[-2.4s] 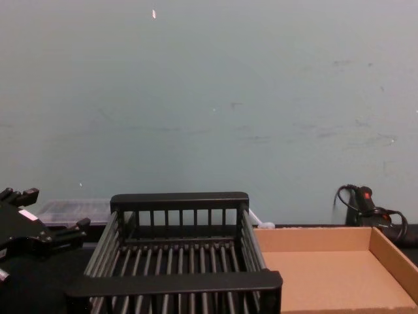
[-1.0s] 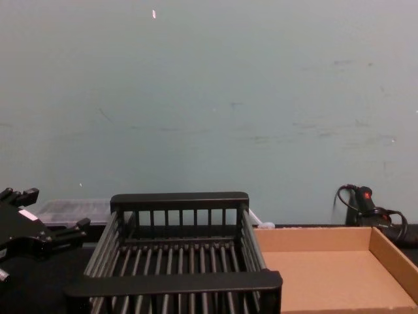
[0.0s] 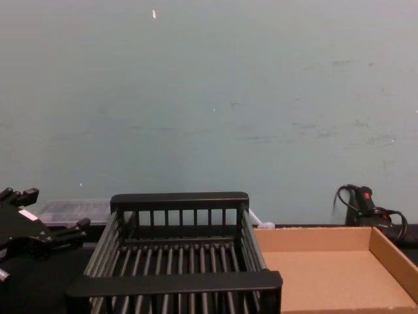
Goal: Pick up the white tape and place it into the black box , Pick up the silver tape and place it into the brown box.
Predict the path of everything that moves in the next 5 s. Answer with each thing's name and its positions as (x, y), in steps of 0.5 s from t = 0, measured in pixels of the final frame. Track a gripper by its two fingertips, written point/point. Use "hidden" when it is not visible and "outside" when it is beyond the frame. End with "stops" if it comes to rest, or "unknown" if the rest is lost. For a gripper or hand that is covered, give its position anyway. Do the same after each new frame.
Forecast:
silver tape roll: hidden hidden hidden hidden (416, 292) (403, 273) (391, 267) (380, 264) (377, 285) (376, 292) (376, 292)
right gripper: outside outside outside outside outside (402, 258)/(411, 251) (394, 256)/(404, 249) (384, 253)/(394, 247) (375, 253)/(400, 244) (367, 255)/(408, 241) (364, 256)/(411, 240)

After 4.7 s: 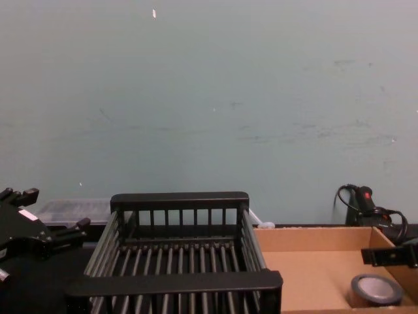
right gripper: (364, 256)/(411, 240) (364, 256)/(411, 240) (365, 261)/(414, 245) (361, 287)/(402, 263) outside outside outside outside outside outside outside

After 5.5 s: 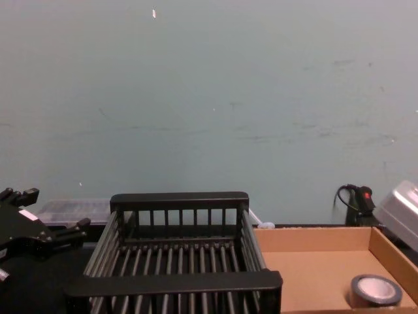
white tape roll: hidden hidden hidden hidden hidden hidden (366, 285) (344, 255) (306, 231) (265, 220) (246, 237)
right gripper: outside outside outside outside outside (374, 307)/(382, 303) (374, 271)/(380, 266) (354, 238)/(360, 232) (317, 214)/(323, 209) (277, 204)/(282, 198) (259, 203)/(267, 196)

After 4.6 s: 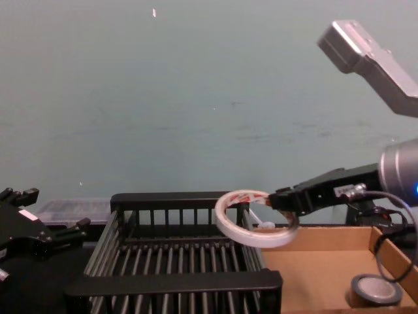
white tape roll: (257, 218) (243, 241) (229, 264) (216, 287) (215, 294) stops
right gripper: (268, 202)/(274, 197) (257, 203)/(265, 196) (245, 204)/(256, 195) (234, 205)/(247, 194) (222, 209)/(257, 188) (234, 207)/(274, 183) (290, 215)/(337, 189) (341, 225)/(392, 198) (360, 239)/(412, 213) stops

